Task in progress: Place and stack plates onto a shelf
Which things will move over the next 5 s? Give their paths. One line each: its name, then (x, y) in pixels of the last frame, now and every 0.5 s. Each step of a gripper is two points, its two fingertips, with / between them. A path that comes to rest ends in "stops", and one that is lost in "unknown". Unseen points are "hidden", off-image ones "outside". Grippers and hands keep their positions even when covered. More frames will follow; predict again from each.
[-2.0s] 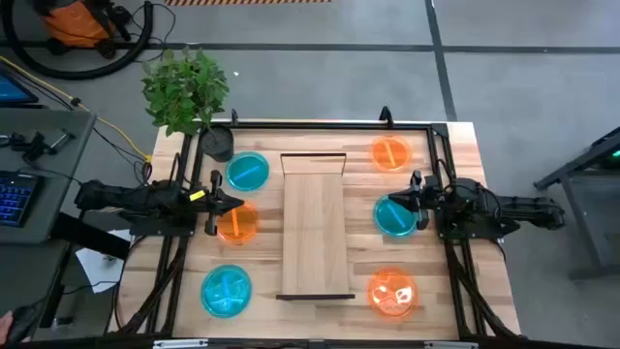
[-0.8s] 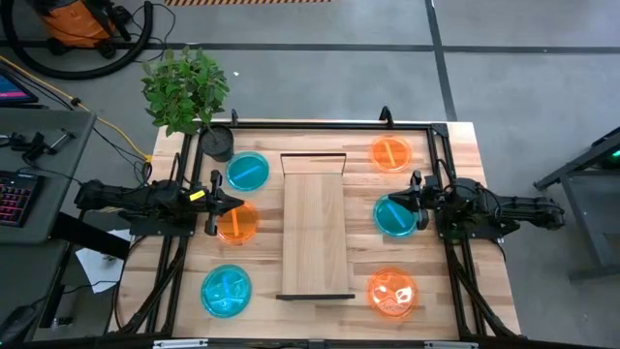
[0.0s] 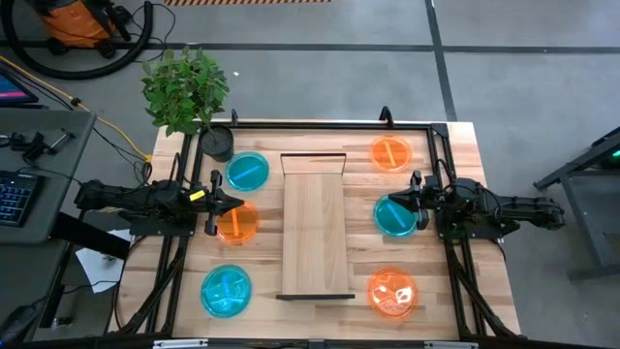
orange plastic plate: (390, 153) (390, 153) (390, 153) (390, 153) (390, 153) (390, 153) (389, 153) (388, 156) (390, 169) (392, 182) (357, 198)
robot's right gripper: (390, 196)/(390, 196) (390, 196)/(390, 196) (390, 196)/(390, 196) (400, 168)/(400, 168) (394, 159)/(399, 158) (404, 159)/(415, 163) (401, 155)/(411, 160) (404, 155)/(404, 156) (404, 149)/(404, 149) (414, 161)/(414, 161) (373, 183)/(373, 183)

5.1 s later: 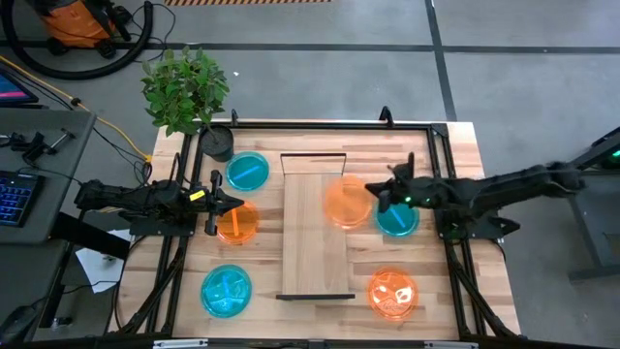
orange plastic plate: (348, 202) (324, 197) (310, 197) stops
robot's left gripper: (244, 203)/(244, 203) (244, 203)/(244, 203) (244, 203)/(244, 203) (244, 203)/(244, 203) (244, 203)/(244, 203) (244, 203)/(244, 203) (243, 199)/(243, 199) (243, 198)/(243, 198) (244, 178)/(245, 182) (253, 172)/(258, 180) (259, 180)/(265, 186)
robot's right gripper: (365, 186)/(365, 186) (343, 184)/(343, 184) (328, 183)/(328, 183) (328, 183)/(329, 183) (332, 178)/(338, 176) (379, 189)/(387, 184) (381, 196)/(389, 190) (371, 189)/(378, 184) (372, 178)/(378, 173) stops

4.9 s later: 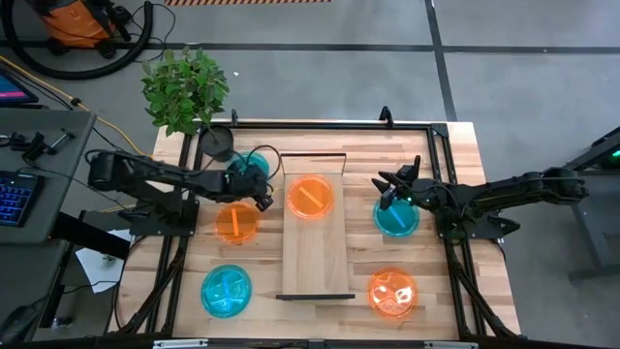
teal plastic plate: (247, 172) (247, 172) (245, 170) (247, 173) (266, 194) (289, 221) (309, 246) (312, 240) stops
robot's left gripper: (259, 178)/(265, 185) (258, 179)/(264, 186) (256, 179)/(259, 182) (259, 185)/(259, 185) (260, 200)/(260, 200) (281, 249)/(281, 249) (294, 266)/(294, 266) (300, 255)/(299, 258) (293, 234)/(290, 244) (273, 216)/(272, 228) (271, 215)/(271, 226)
robot's right gripper: (372, 179)/(378, 174) (372, 179)/(378, 174) (372, 179)/(378, 174) (372, 180)/(378, 175) (372, 182)/(377, 177) (372, 182)/(377, 177) (372, 183)/(377, 178) (372, 183)/(378, 178) (372, 187)/(377, 182) (408, 194)/(417, 192) (403, 205)/(412, 202)

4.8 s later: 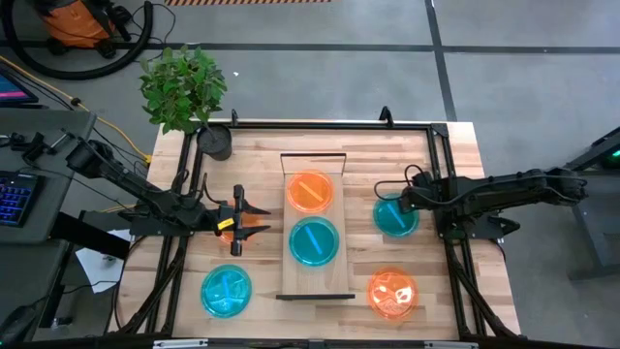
teal plastic plate: (396, 215) (383, 211) (370, 208) (368, 198) (351, 207) (328, 229) (319, 238) (316, 240) (316, 240) (314, 242) (312, 245)
robot's right gripper: (409, 199)/(418, 197) (404, 203)/(409, 202) (385, 197)/(385, 197) (386, 183)/(386, 183) (371, 188)/(371, 188) (343, 211)/(343, 211) (329, 218)/(329, 218) (329, 220)/(329, 220) (329, 220)/(329, 220) (328, 226)/(329, 222) (329, 223)/(331, 214)

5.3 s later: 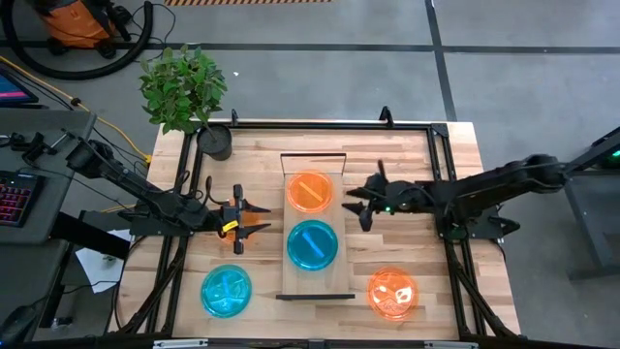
orange plastic plate: (235, 222) (235, 222) (235, 222) (236, 222) (237, 222) (243, 217) (247, 210) (248, 208) (246, 207) (244, 207) (259, 207)
robot's left gripper: (271, 212)/(271, 223) (270, 209)/(271, 220) (271, 221)/(270, 232) (266, 216)/(266, 225) (240, 232)/(242, 241) (251, 216)/(254, 224) (251, 214)/(253, 223) (242, 223)/(243, 233) (243, 223)/(243, 232) (243, 226)/(243, 227) (256, 227)/(256, 227)
robot's right gripper: (343, 204)/(347, 195) (356, 193)/(362, 184) (358, 188)/(365, 179) (372, 182)/(381, 174) stops

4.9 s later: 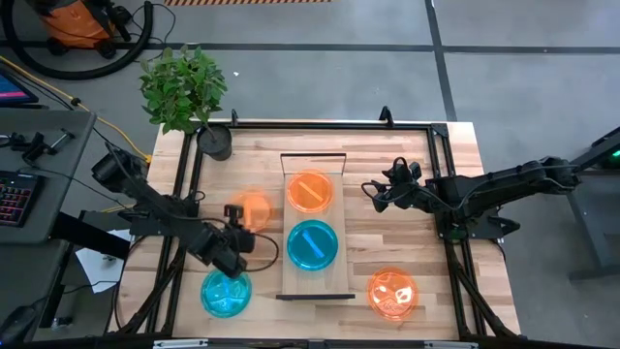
orange plastic plate: (250, 210) (296, 193) (314, 185) stops
robot's left gripper: (248, 230)/(248, 230) (288, 209)/(288, 209) (303, 204)/(303, 204) (303, 203)/(302, 203) (303, 196)/(301, 204) (295, 210)/(295, 220) (287, 201)/(287, 211) stops
robot's right gripper: (372, 181)/(381, 174) (372, 180)/(381, 173) (372, 179)/(381, 172) (372, 179)/(381, 172) (370, 181)/(379, 174) (371, 213)/(377, 204) (382, 239)/(388, 231) (394, 274)/(402, 267) (395, 278)/(402, 270) (402, 276)/(403, 276) (398, 243)/(398, 243)

